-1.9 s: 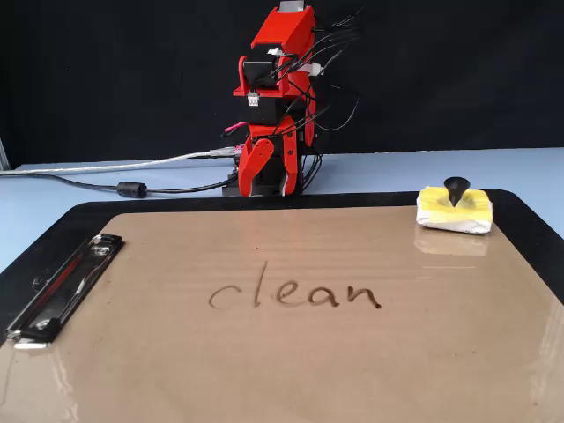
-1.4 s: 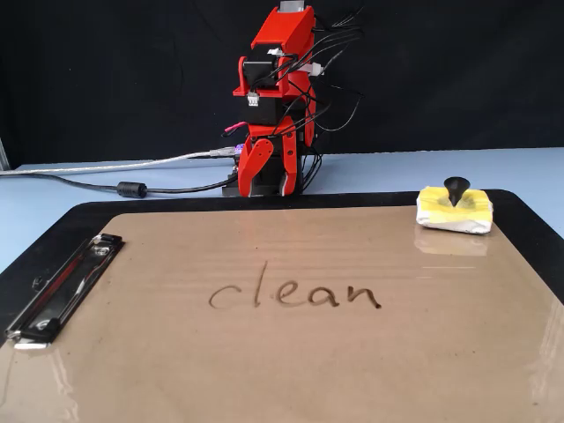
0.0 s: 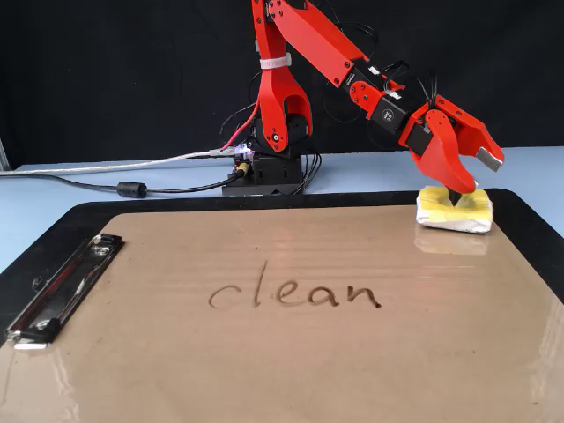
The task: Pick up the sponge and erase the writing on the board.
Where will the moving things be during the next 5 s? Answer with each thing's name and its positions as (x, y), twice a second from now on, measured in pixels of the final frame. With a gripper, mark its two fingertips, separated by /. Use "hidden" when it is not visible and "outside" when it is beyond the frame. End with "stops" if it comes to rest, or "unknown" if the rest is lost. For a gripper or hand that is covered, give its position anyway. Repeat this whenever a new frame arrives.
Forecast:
yellow and white sponge with black knob: (454, 209) (454, 209) (454, 210) (427, 212) (317, 225) (246, 233) (235, 242) (209, 260) (239, 251) (276, 231) (278, 219)
red robot gripper: (473, 189)/(500, 167) (468, 197)/(488, 179) (463, 204)/(477, 190) (428, 209)/(444, 199) (308, 224)/(333, 222) (235, 239)/(257, 243) (223, 250)/(241, 254) (191, 265)/(211, 269) (225, 258)/(246, 260) (268, 241)/(286, 242) (268, 229)/(285, 230)

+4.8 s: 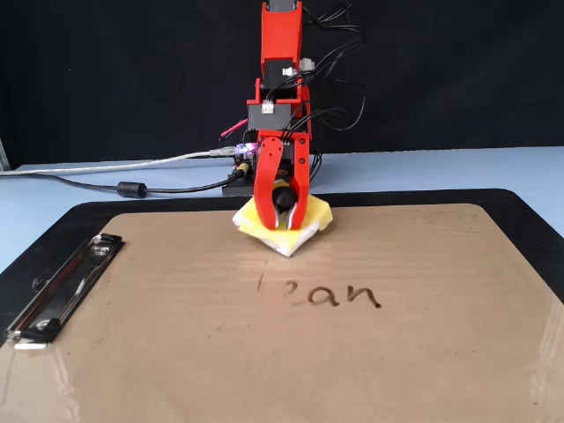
yellow and white sponge with black knob: (283, 218) (267, 222) (257, 225) (267, 223) (277, 252) (296, 295) (311, 275) (328, 256) (364, 279) (393, 290) (419, 256)
red robot gripper: (274, 228)/(292, 229) (254, 230)/(273, 232) (241, 231)/(260, 233) (255, 231)/(273, 233) (266, 262)/(286, 263) (287, 309)/(309, 309) (304, 288)/(326, 287) (323, 266)/(346, 264) (360, 286)/(386, 283) (398, 300)/(423, 295) (433, 264)/(453, 257)

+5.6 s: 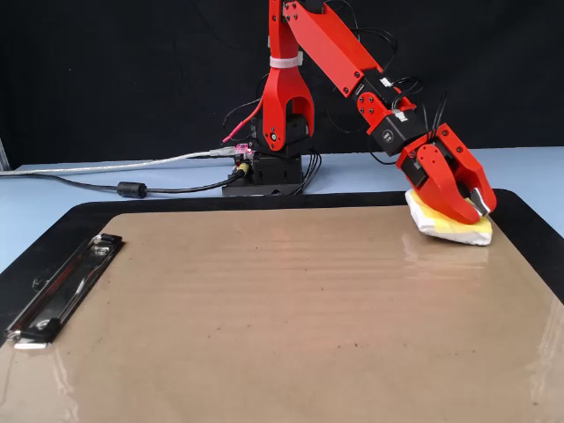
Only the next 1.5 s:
red robot gripper: (476, 221)/(488, 212) (443, 218)/(480, 193) (244, 211)/(284, 217) (247, 210)/(287, 215)

